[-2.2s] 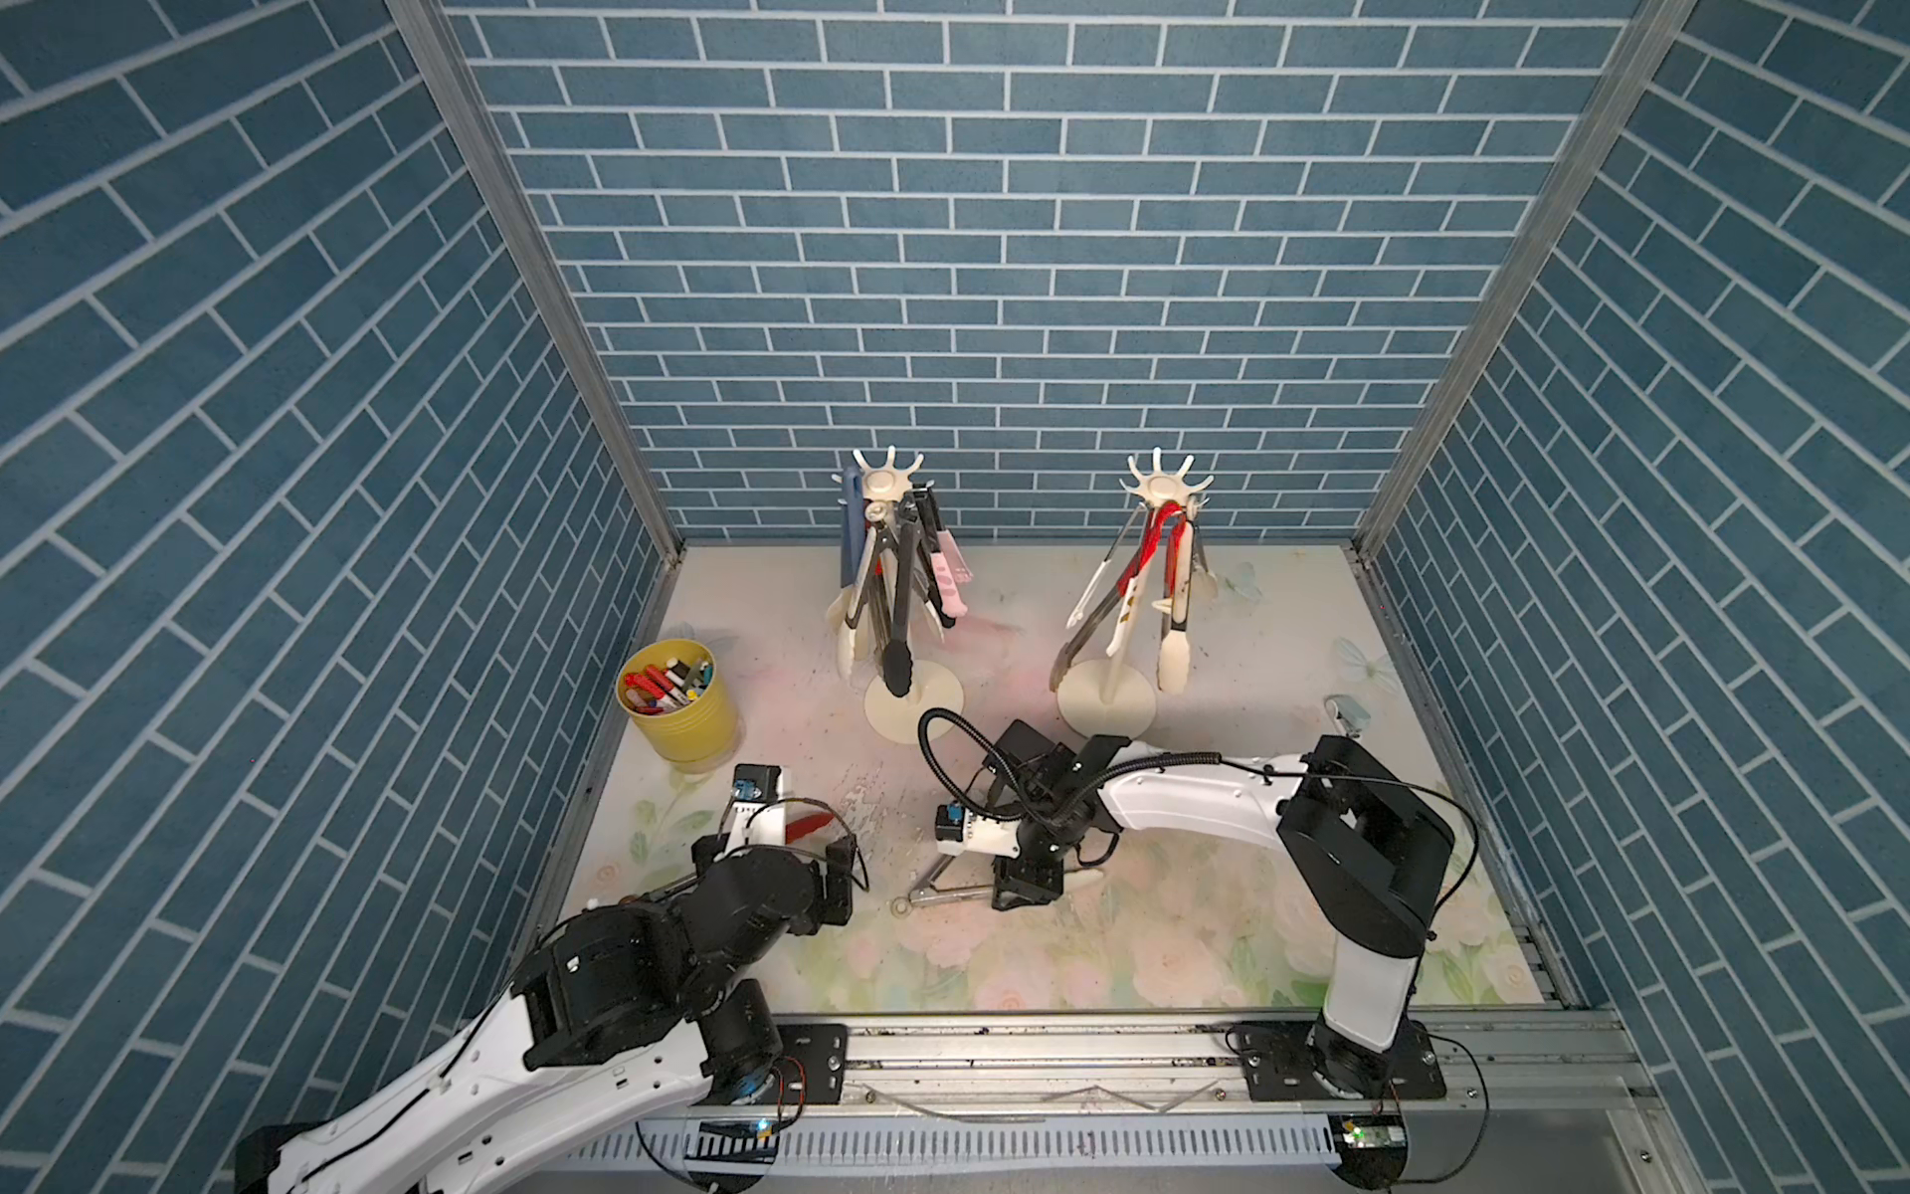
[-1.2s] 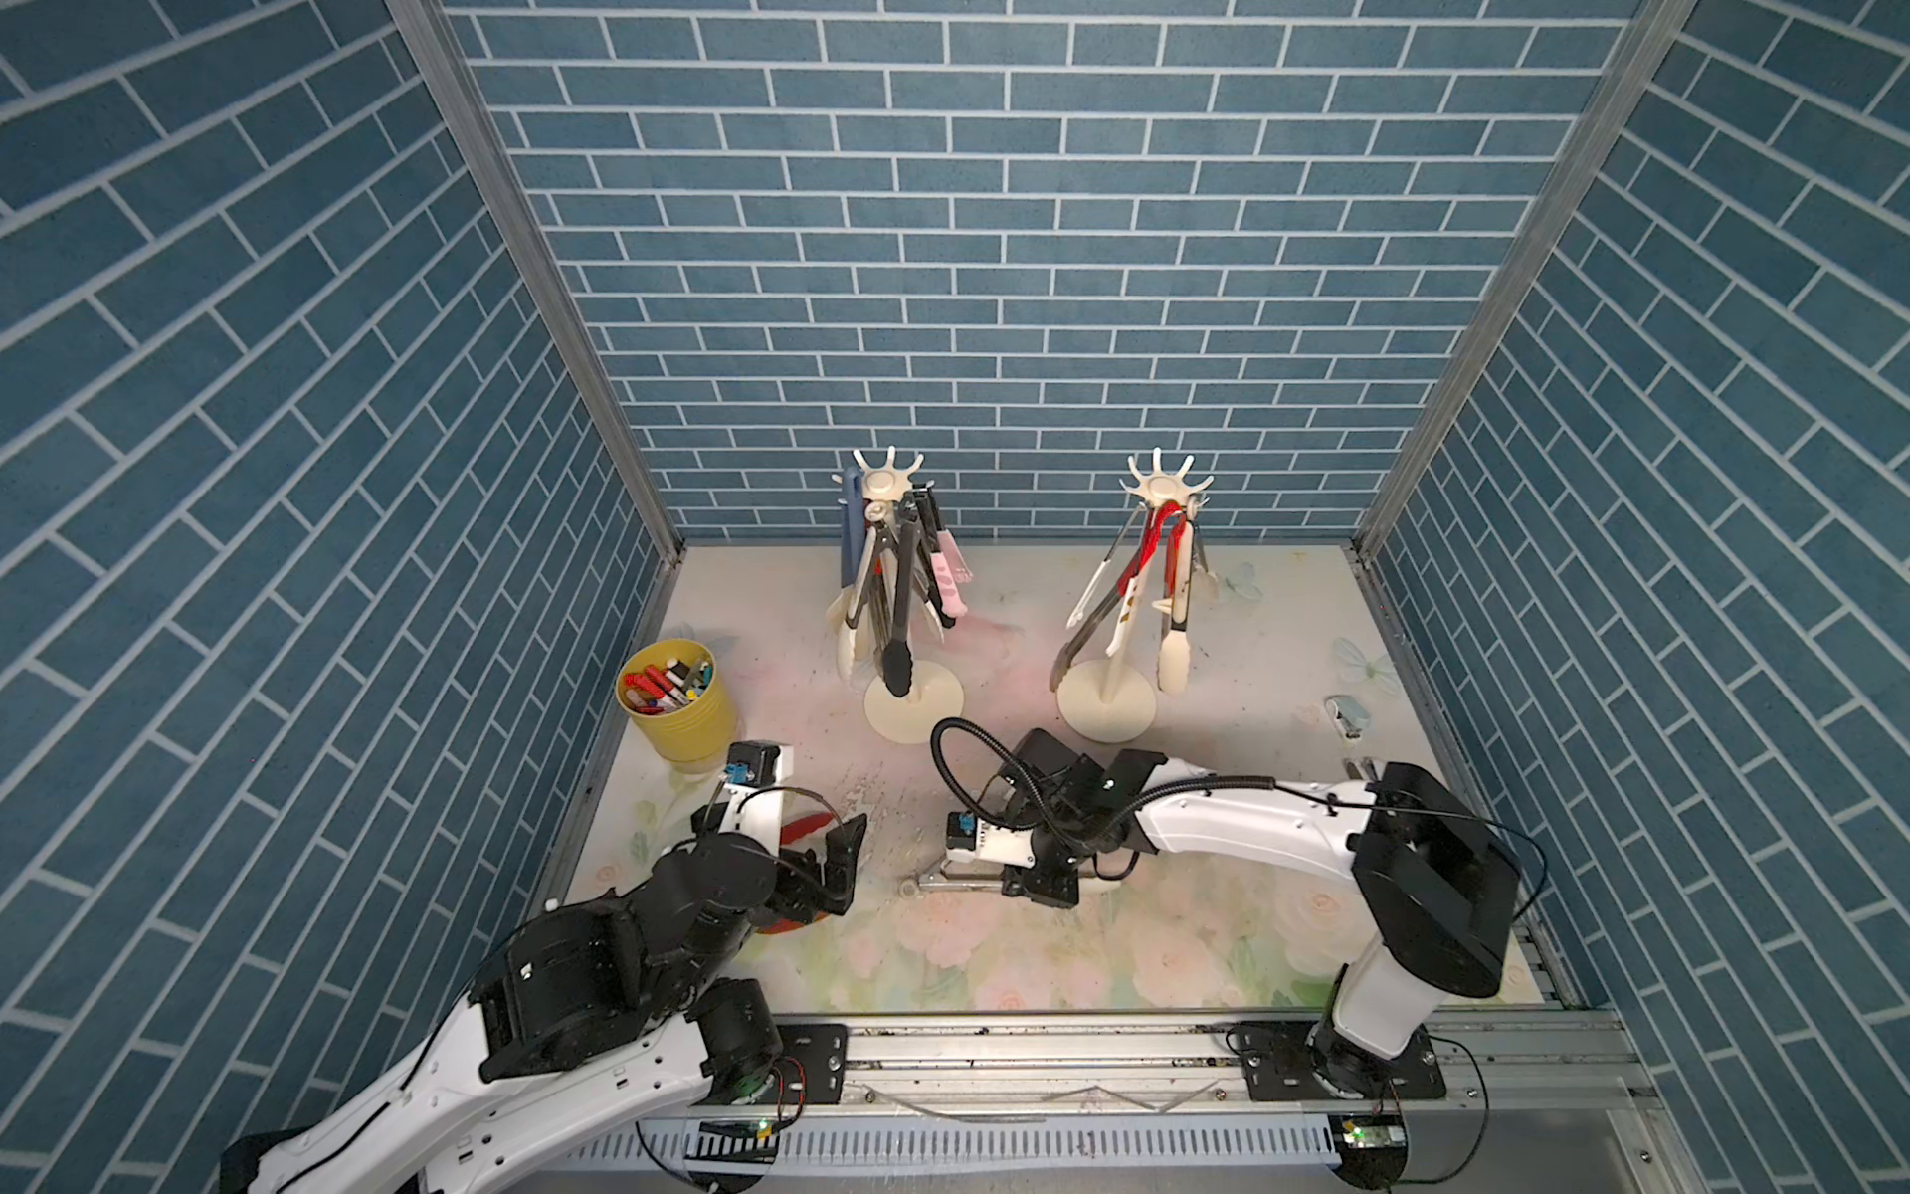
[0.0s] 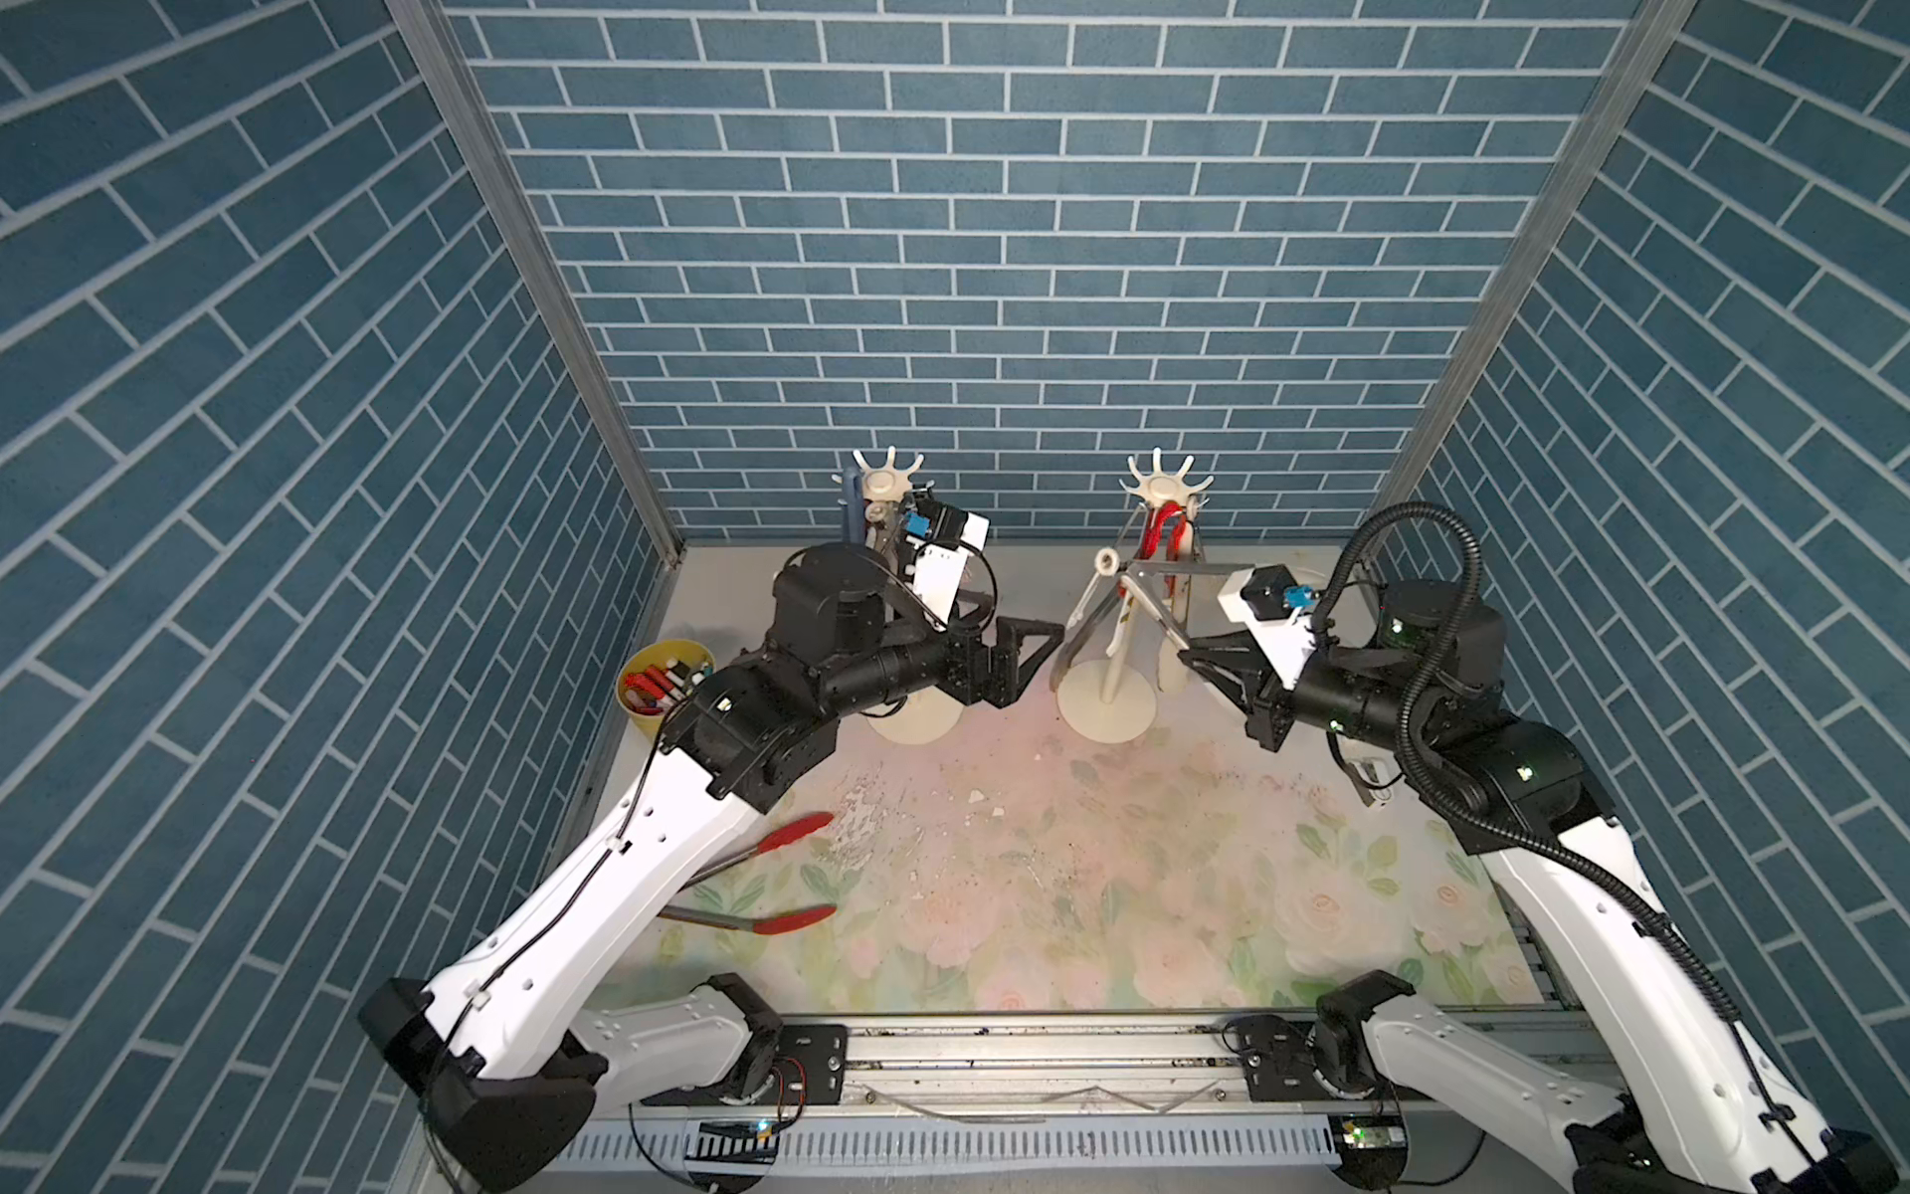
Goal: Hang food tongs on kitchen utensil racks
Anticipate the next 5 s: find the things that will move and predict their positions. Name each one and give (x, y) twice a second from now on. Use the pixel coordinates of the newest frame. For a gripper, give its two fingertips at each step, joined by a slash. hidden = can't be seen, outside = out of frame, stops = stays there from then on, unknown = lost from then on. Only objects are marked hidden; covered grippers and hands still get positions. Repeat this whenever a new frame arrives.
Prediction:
cream-tipped steel tongs: (1188, 600) (1280, 534) (1309, 531) (1275, 558) (1254, 580) (1257, 587) (1261, 591) (1246, 598) (1225, 608) (1234, 607) (1257, 601)
robot's left gripper: (993, 601)/(1059, 631) (1052, 533)/(1101, 552) (1082, 513)/(1118, 521) (1102, 494)/(1127, 497) (1105, 485)/(1127, 487) (1102, 480)/(1123, 482) (1103, 480)/(1124, 481) (1109, 472)/(1128, 473) (1108, 453)/(1126, 454) stops
robot's right gripper: (1184, 653)/(1188, 646) (1263, 550)/(1268, 545) (1288, 532)/(1293, 528) (1253, 556)/(1257, 553) (1222, 586)/(1225, 583) (1232, 587)/(1236, 584) (1240, 584)/(1244, 581) (1237, 597)/(1241, 593) (1203, 609)/(1207, 605) (1211, 616)/(1215, 612) (1251, 595)/(1254, 590)

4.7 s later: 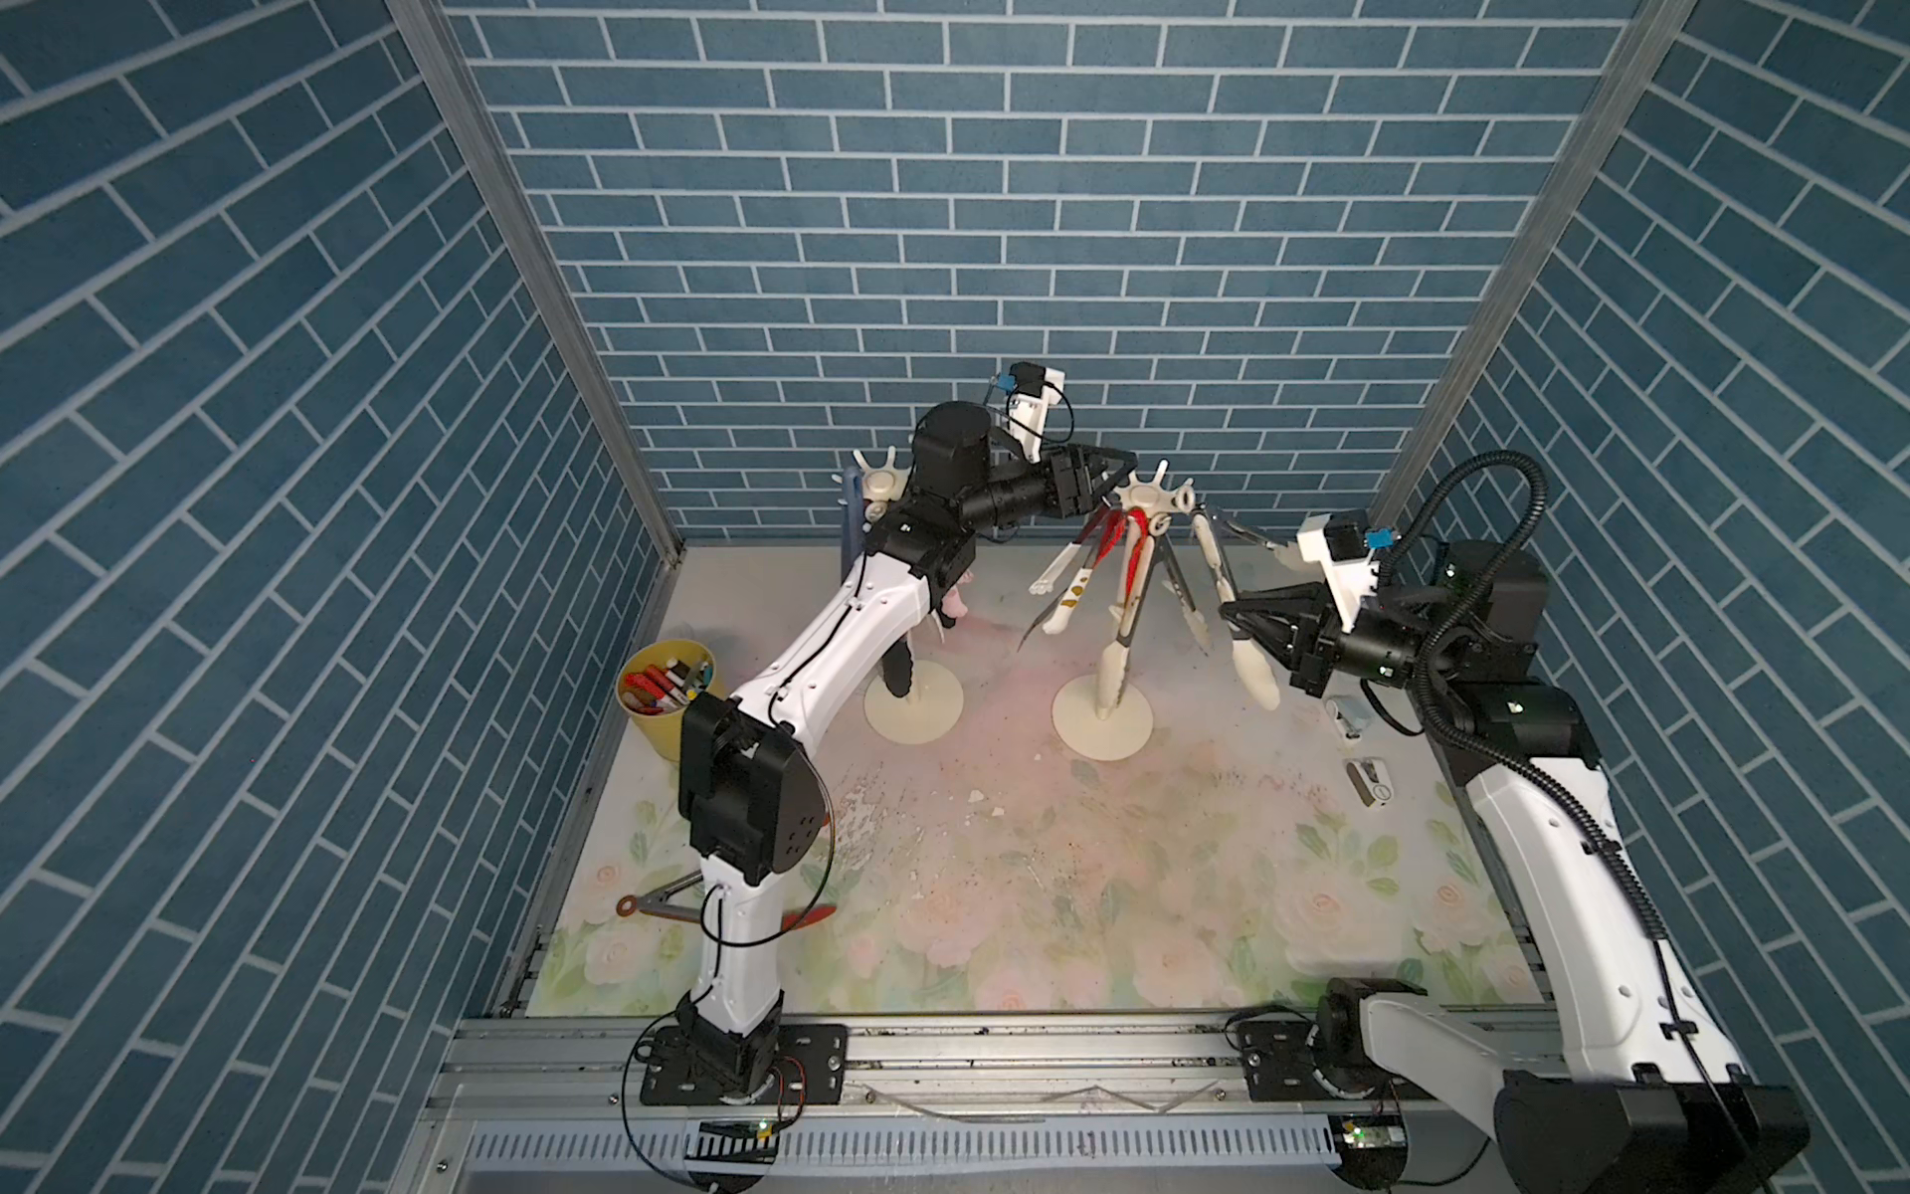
cream-tipped steel tongs: (1247, 603) (1263, 599) (1267, 603) (1255, 614) (1244, 621) (1234, 624) (1182, 621) stops
robot's left gripper: (1103, 456)/(1131, 456) (1082, 440)/(1127, 442) (1056, 424)/(1109, 433) (1027, 421)/(1086, 444) (997, 446)/(1060, 472) (955, 481)/(1019, 505) (859, 645)/(931, 652) (764, 797)/(833, 752) (720, 892)/(774, 821) (680, 947)/(726, 879) (681, 953)/(715, 902)
robot's right gripper: (1227, 607)/(1230, 601) (1254, 595)/(1257, 590) (1252, 602)/(1253, 598) (1241, 614)/(1242, 610) (1228, 624)/(1229, 621) (1221, 626)/(1222, 623) (1228, 616)/(1242, 601) (1197, 648)/(1231, 617) (1175, 677)/(1211, 637) (1172, 692)/(1206, 651) (1173, 707)/(1205, 663)

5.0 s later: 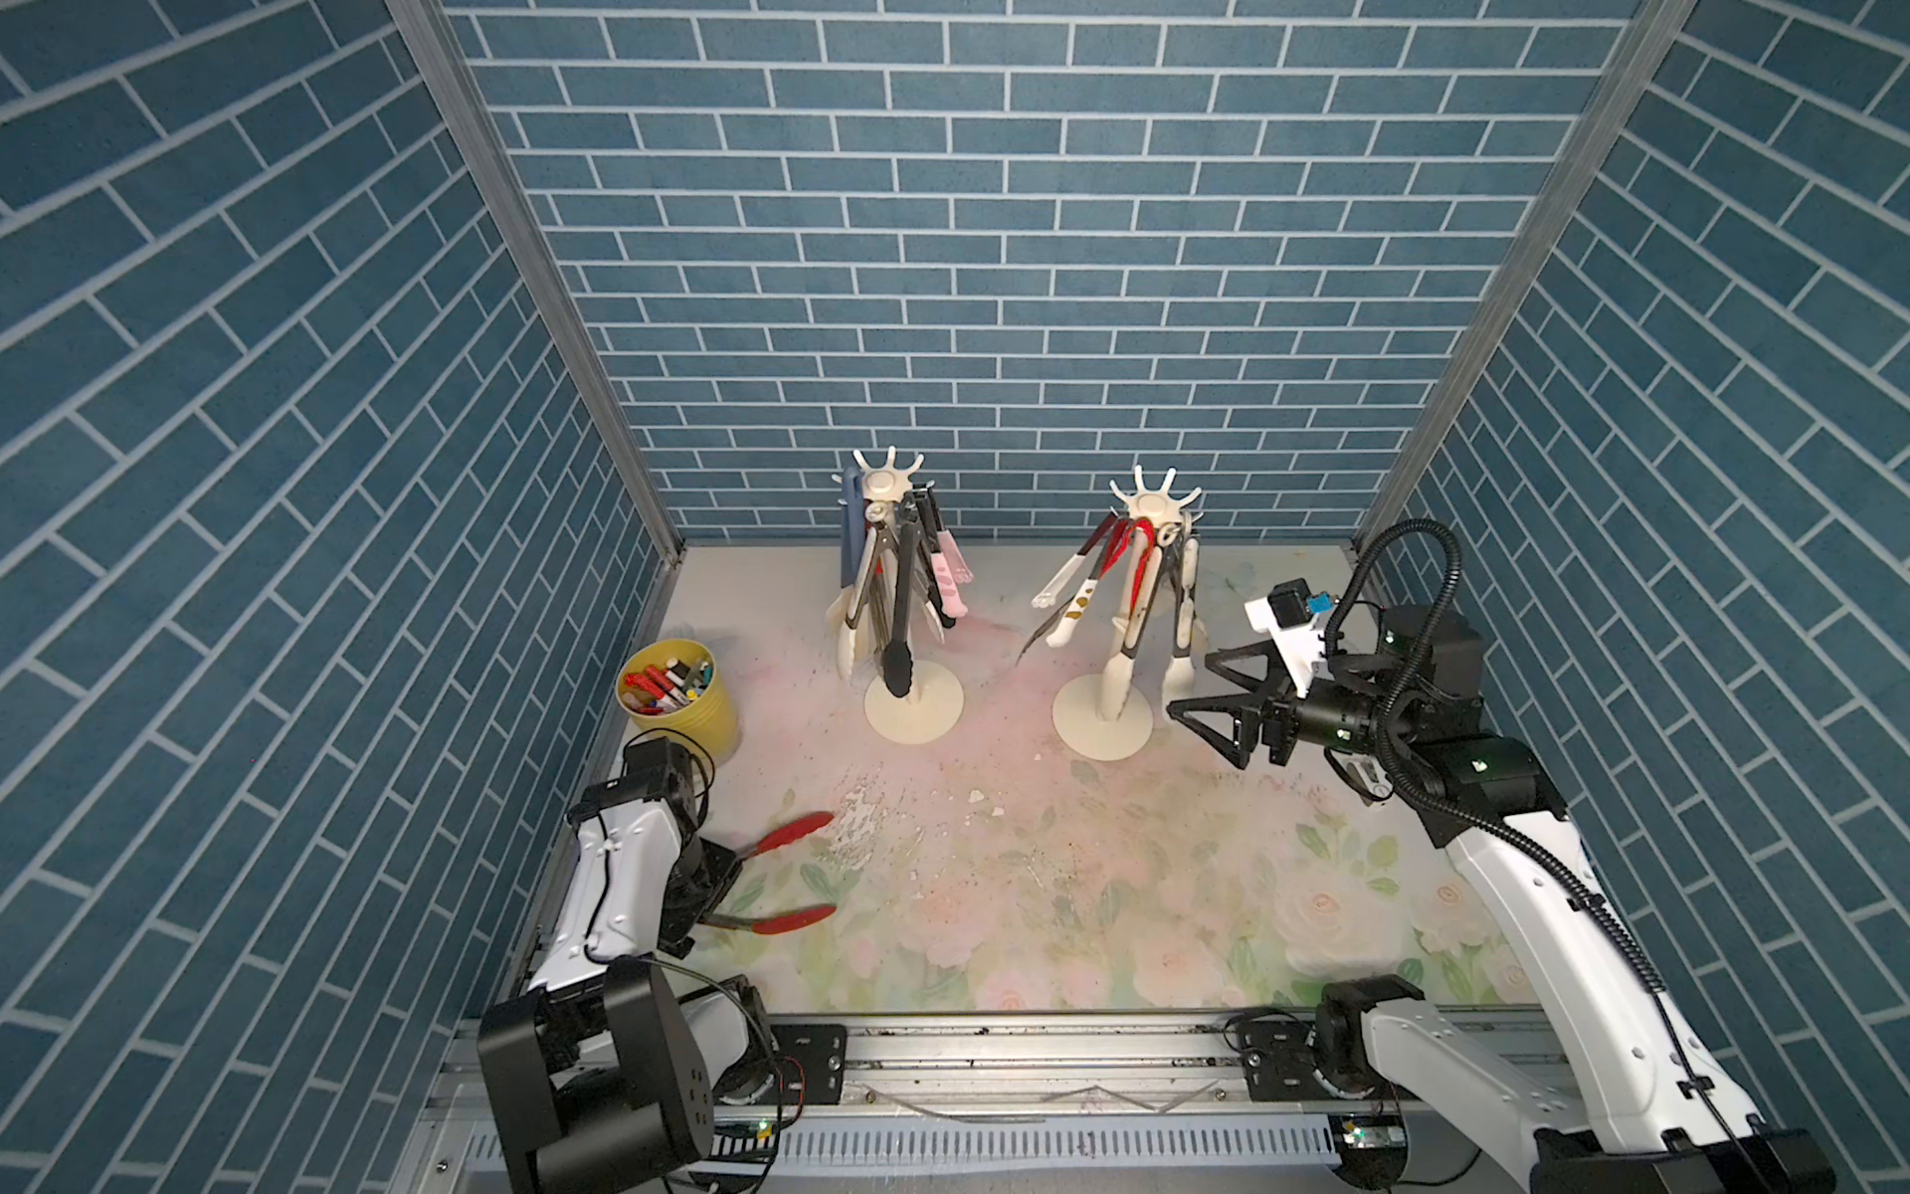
red-tipped steel tongs: (743, 884) (745, 881) (747, 878) (749, 875) (749, 875) (751, 870) (747, 834) (742, 747) (801, 650) (938, 608) (1012, 610)
robot's left gripper: (681, 953)/(715, 902) (692, 931)/(709, 906) (703, 899)/(704, 897) (708, 875)/(716, 865) (701, 919)/(740, 871) (713, 904)/(725, 888) (711, 867)/(718, 859) (686, 741)/(697, 736) (734, 630)/(747, 630) (906, 561)/(917, 567) (972, 561)/(984, 568)
robot's right gripper: (1173, 707)/(1205, 663) (1172, 714)/(1203, 670) (1172, 721)/(1202, 675) (1172, 722)/(1201, 676) (1171, 726)/(1199, 680) (1171, 727)/(1198, 681) (1171, 728)/(1198, 682) (1176, 704)/(1212, 663) (1185, 666)/(1223, 626) (1146, 642)/(1171, 594) (1064, 662)/(1079, 609)

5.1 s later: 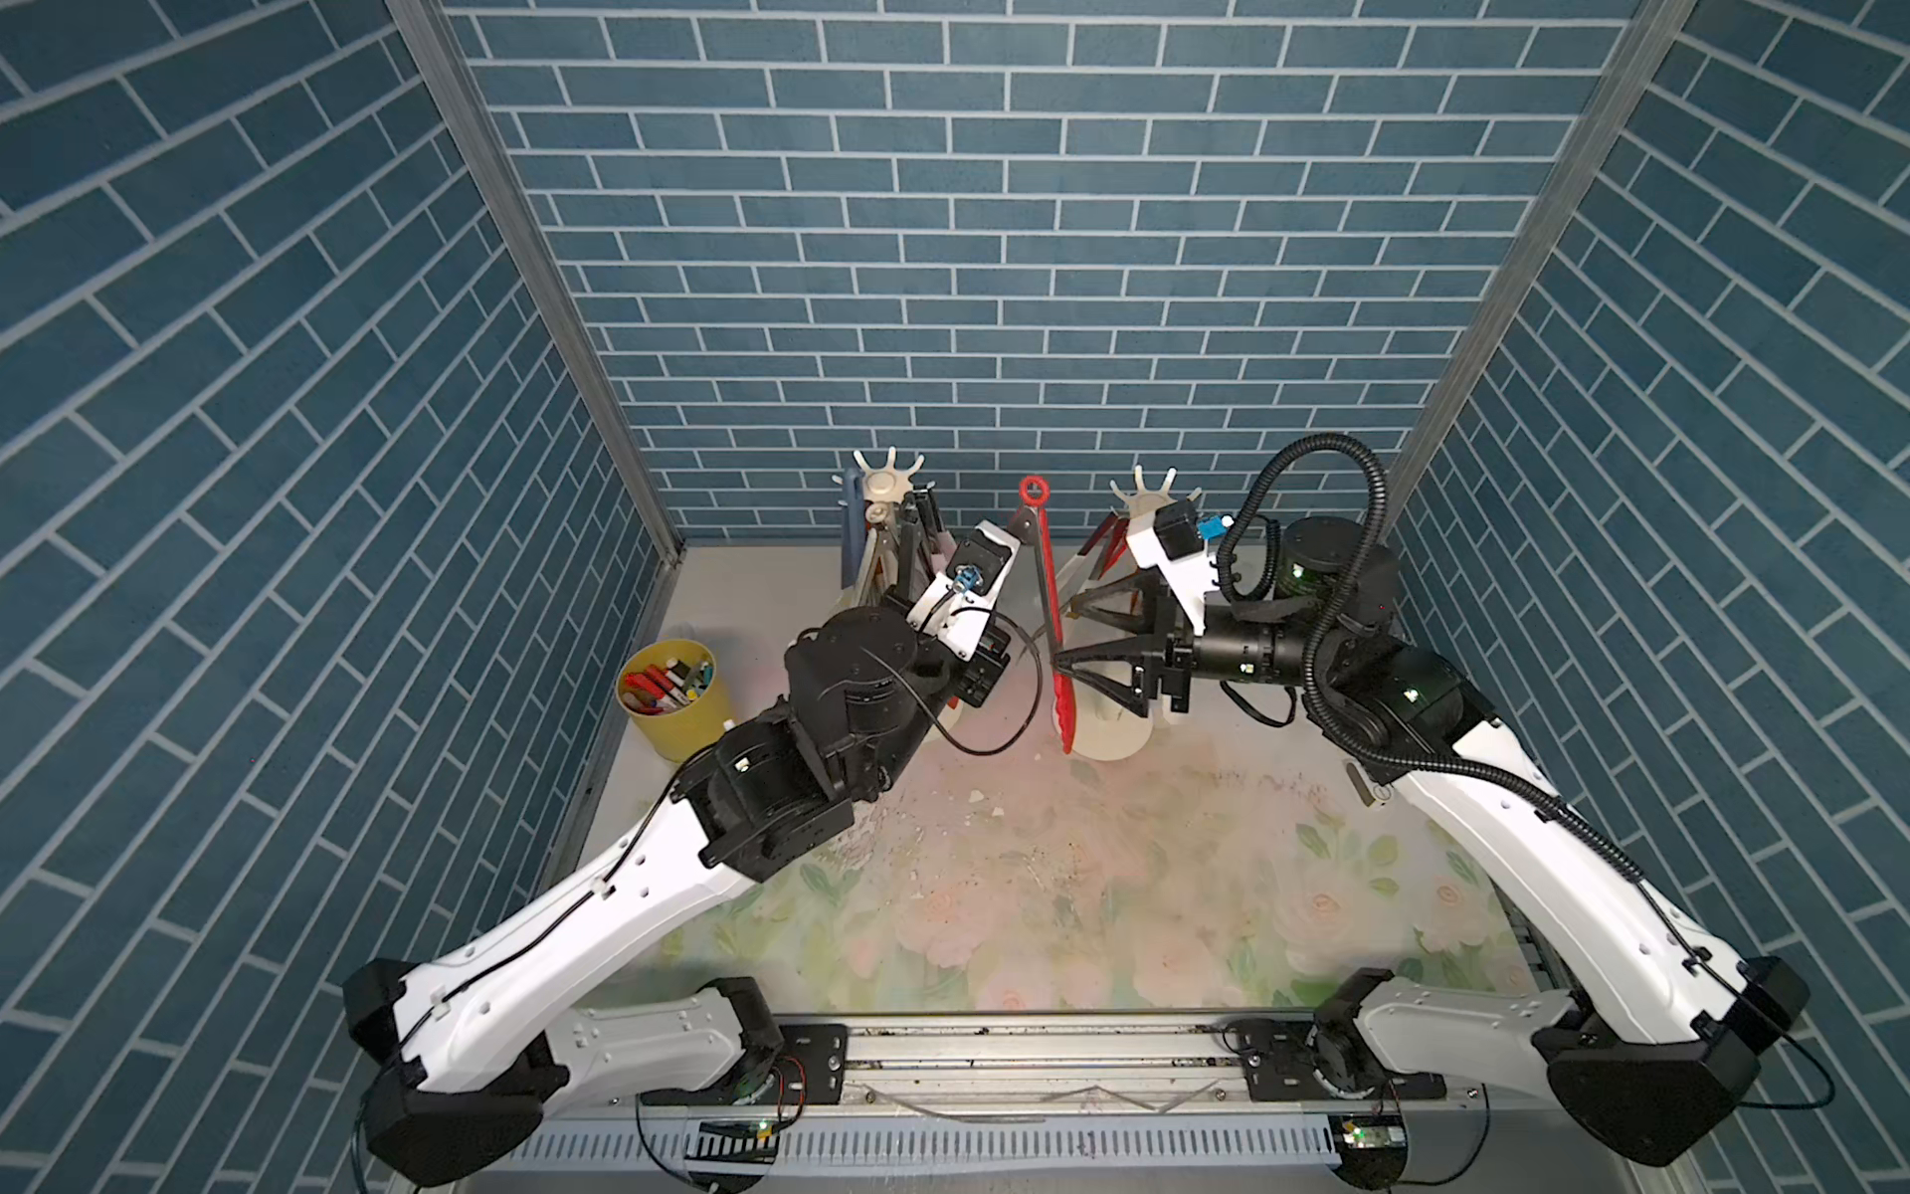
cream-tipped steel tongs: (1182, 624) (1182, 624) (1182, 624) (1182, 624) (1182, 624) (1230, 608) (1218, 612) (1192, 623) stops
red-tipped steel tongs: (1024, 612) (1036, 610) (1049, 607) (1076, 588) (1163, 534) (1258, 496) (1264, 496) (1283, 457) (1313, 403) (1304, 447) (1292, 486)
robot's left gripper: (985, 567)/(996, 574) (1008, 570)/(1019, 577) (1008, 567)/(1030, 580) (950, 546)/(1054, 598) (920, 560)/(1026, 611) (912, 576)/(1015, 627) (915, 589)/(1016, 639) (917, 595)/(1017, 645) (914, 600)/(1014, 650) (902, 612)/(1000, 661) (888, 630)/(986, 678)
robot's right gripper: (1058, 657)/(1073, 605) (1056, 624)/(1068, 598) (1061, 613)/(1065, 604) (1079, 597)/(1085, 587) (1183, 531)/(1195, 519) (1288, 494)/(1304, 485) (1281, 500)/(1295, 490) (1282, 482)/(1294, 471) (1339, 398)/(1356, 390) (1307, 442)/(1323, 435) (1287, 481)/(1302, 475)

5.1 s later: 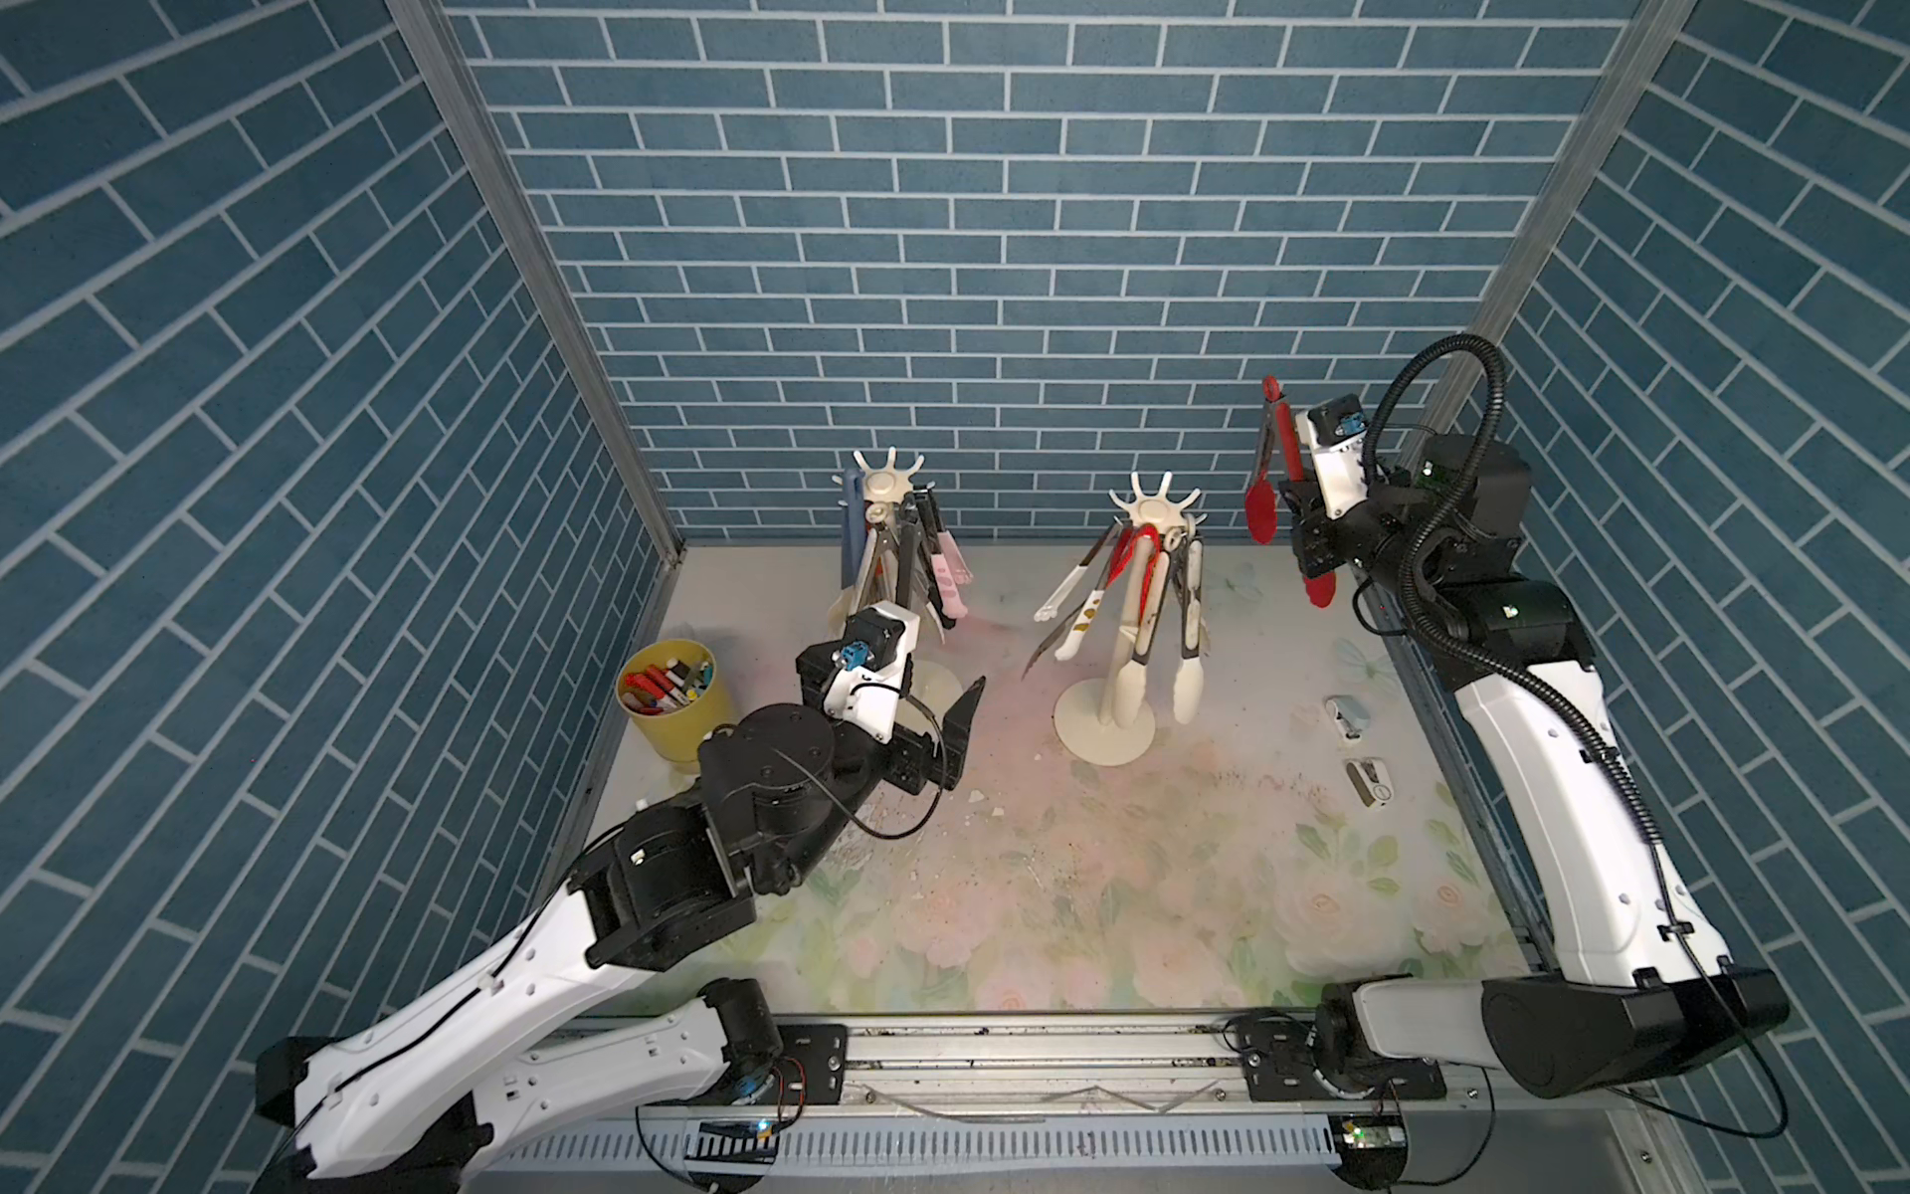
red-tipped steel tongs: (1289, 493) (1267, 520) (1256, 542) (1248, 560) (1242, 572) (1244, 571) (1245, 578) stops
robot's left gripper: (884, 634)/(982, 681) (865, 654)/(962, 700) (856, 663)/(953, 707) (855, 667)/(951, 710) (855, 673)/(950, 715) (855, 674)/(950, 716) (858, 678)/(952, 720) stops
robot's right gripper: (1285, 484)/(1299, 478) (1267, 511)/(1280, 504) (1249, 549)/(1261, 542) (1239, 550)/(1251, 543) (1231, 564)/(1243, 555) (1234, 565)/(1246, 557) (1236, 568)/(1247, 560) (1233, 573)/(1245, 565) stops

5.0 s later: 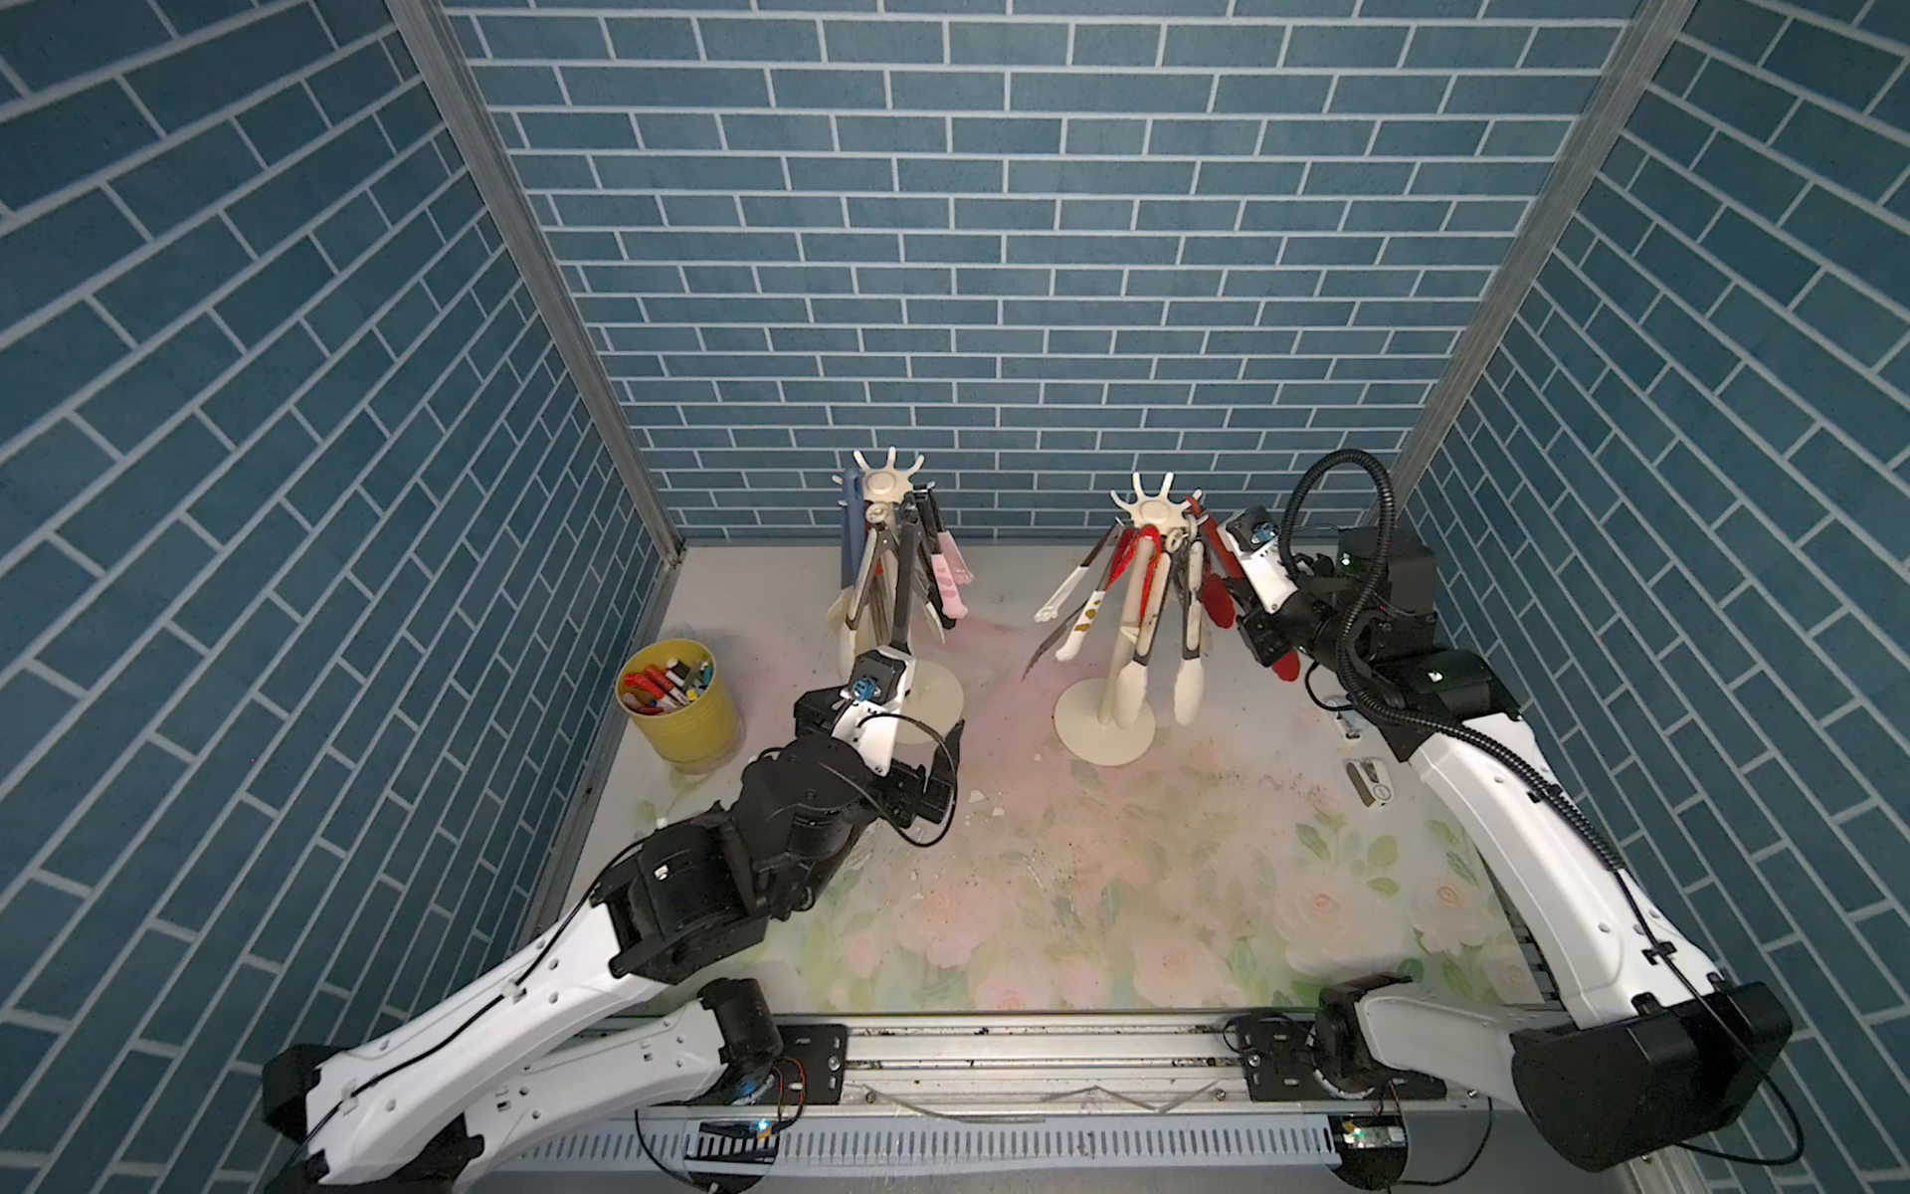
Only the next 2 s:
robot's left gripper: (868, 684)/(960, 724) (814, 693)/(905, 702) (741, 725)/(826, 707) (712, 721)/(793, 708) (745, 722)/(820, 723)
robot's right gripper: (1226, 581)/(1237, 573) (1206, 605)/(1263, 569) (1255, 682)/(1338, 675) (1310, 711)/(1390, 733) (1290, 712)/(1364, 729)

